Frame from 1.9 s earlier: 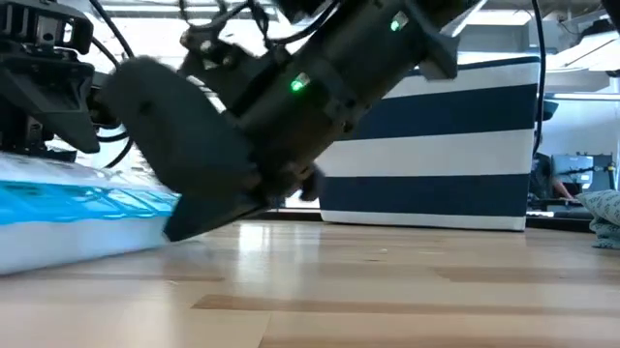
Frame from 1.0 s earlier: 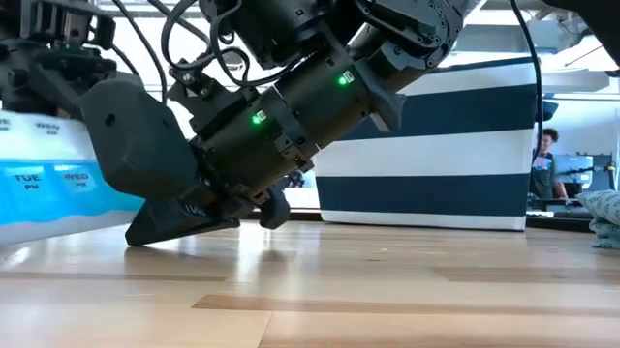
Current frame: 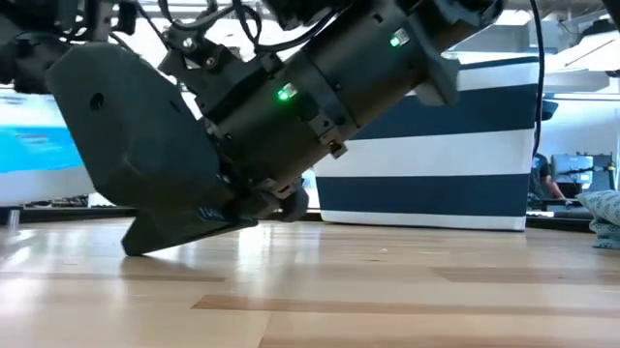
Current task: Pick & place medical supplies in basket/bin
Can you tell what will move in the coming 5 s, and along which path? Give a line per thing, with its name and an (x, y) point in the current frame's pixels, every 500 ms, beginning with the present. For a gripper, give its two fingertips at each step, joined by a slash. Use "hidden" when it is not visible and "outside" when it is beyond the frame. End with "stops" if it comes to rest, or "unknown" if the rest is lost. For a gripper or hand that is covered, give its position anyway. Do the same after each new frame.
robot's left gripper: (156, 155)/(161, 129) outside (384, 4)/outside (392, 107)/(401, 96) (386, 119)/(398, 109) (376, 17)/outside outside outside outside (169, 46)/(158, 26) (173, 70)/(161, 54)
robot's right gripper: (126, 269)/(126, 269) (133, 262)/(133, 262) (134, 237)/(134, 237) (116, 242)/(116, 242) (122, 248)/(122, 248) (128, 248)/(128, 248) (208, 96)/(208, 96) outside outside (501, 8)/(501, 8) outside

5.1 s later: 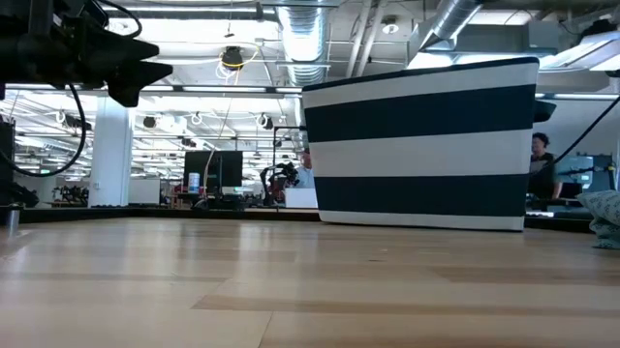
robot's left gripper: (172, 68)/(160, 52) (169, 65)/(152, 47) (163, 42)/(142, 25) (162, 36)/(141, 16) (164, 48)/(143, 29) (165, 51)/(145, 35) (169, 94)/(155, 81) (172, 109)/(162, 99) stops
robot's right gripper: outside outside (476, 3)/(476, 3) (512, 39)/(512, 39) (501, 77)/(501, 77) (497, 94)/(497, 94) stops

